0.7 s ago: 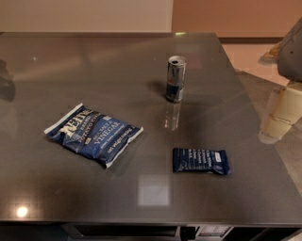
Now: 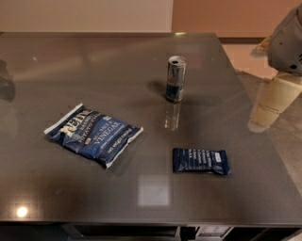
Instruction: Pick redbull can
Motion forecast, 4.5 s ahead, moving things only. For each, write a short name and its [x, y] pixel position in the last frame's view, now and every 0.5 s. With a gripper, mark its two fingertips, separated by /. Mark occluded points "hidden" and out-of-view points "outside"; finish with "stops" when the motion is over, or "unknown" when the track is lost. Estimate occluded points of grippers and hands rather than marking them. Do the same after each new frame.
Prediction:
silver and blue Red Bull can: [176, 79] [176, 79] [176, 79] [176, 79] [176, 79] [176, 79] [176, 79] [175, 73] [175, 67] [175, 64]
robot gripper: [255, 129]/[252, 54] [233, 112]/[235, 48] [210, 96]/[218, 41] [190, 84]/[202, 38] [180, 80]/[194, 41] [174, 79]/[189, 45] [171, 82]/[185, 49] [171, 76]/[181, 51] [172, 70]/[178, 52] [172, 65]/[176, 53]

